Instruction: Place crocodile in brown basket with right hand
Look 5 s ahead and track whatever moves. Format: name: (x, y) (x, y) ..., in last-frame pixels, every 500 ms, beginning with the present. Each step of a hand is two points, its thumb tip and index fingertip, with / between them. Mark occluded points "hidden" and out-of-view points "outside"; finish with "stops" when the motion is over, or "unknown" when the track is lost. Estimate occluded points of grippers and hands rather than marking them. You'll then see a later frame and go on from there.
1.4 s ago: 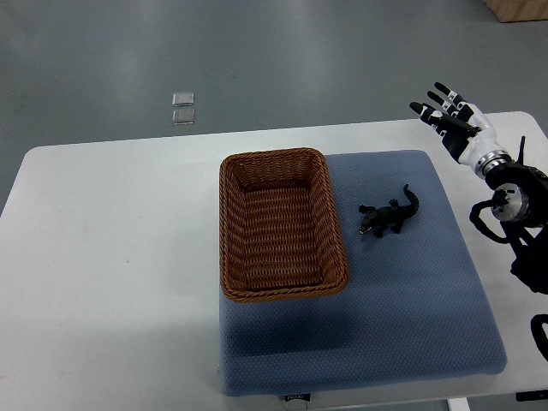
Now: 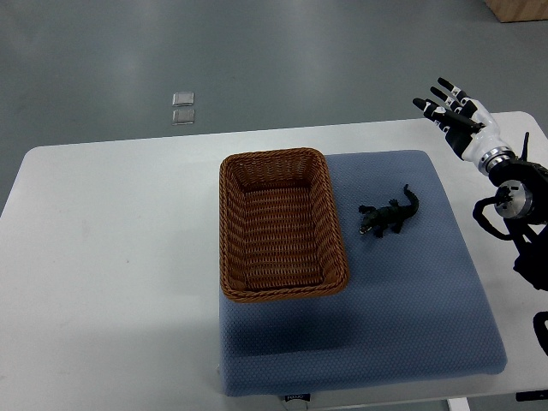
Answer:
five-fingered robot hand: (414, 101)/(426, 101) (414, 100)/(426, 99) (411, 104)/(423, 102) (399, 126)/(413, 112) (400, 165)/(398, 137) (408, 209)/(384, 167) (411, 233)/(375, 183) (407, 233)/(372, 188) (405, 231)/(369, 194) (403, 234)/(368, 199) (400, 233)/(369, 203)

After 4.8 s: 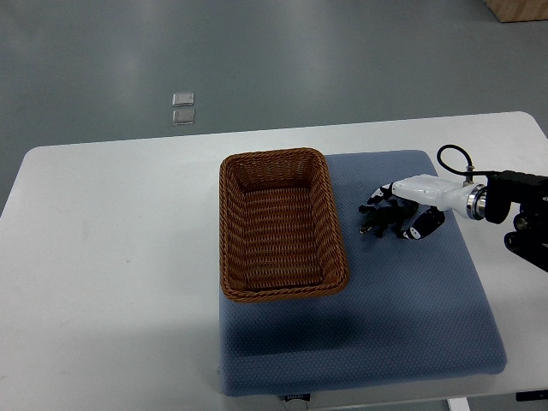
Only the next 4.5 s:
dark toy crocodile: (390, 214) (387, 211) (390, 182) (348, 143) (300, 173) (265, 214) (275, 225) stops
five-fingered robot hand: (402, 235)/(367, 202) (397, 231)/(370, 203) (399, 203)/(375, 173) (358, 168)/(333, 132) (314, 197)/(285, 160) (284, 233)/(248, 195) (299, 221)/(253, 172) (318, 154)/(297, 105) (376, 104)/(393, 98) (407, 103)/(422, 103)

